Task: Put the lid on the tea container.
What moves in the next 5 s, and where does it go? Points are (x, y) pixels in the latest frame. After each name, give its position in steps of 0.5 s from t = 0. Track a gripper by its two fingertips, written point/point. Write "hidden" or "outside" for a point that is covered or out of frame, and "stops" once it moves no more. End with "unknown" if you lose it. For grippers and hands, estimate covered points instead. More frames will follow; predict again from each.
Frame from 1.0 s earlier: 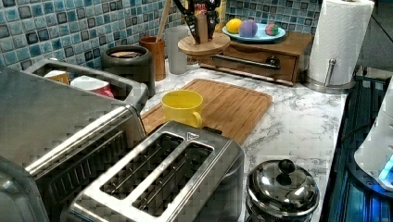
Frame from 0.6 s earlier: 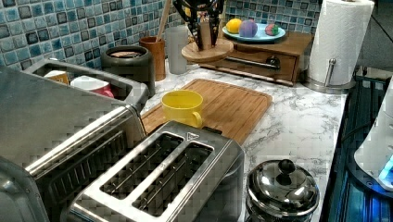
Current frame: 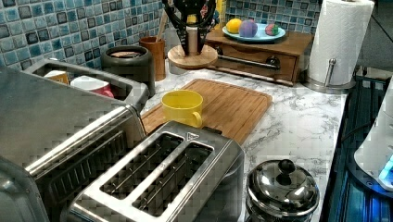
round wooden lid with knob: (193, 53) (189, 51) (176, 42) (152, 20) (136, 8) (126, 12) (128, 23) (128, 40) (128, 43) (125, 42) (126, 46)
black robot gripper: (187, 55)/(199, 52) (183, 52)/(196, 50) (170, 42)/(183, 40) (146, 21)/(159, 20) (129, 9)/(142, 7) (120, 13)/(133, 12) (122, 25)/(134, 23) (122, 41)/(134, 40) (121, 44)/(134, 42) (119, 43)/(132, 42) (119, 46)/(136, 44)

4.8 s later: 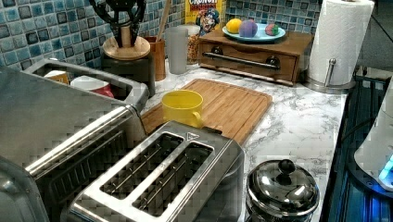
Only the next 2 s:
black robot gripper: (120, 47)/(133, 46) (117, 45)/(141, 42) (114, 44)/(146, 39) stops

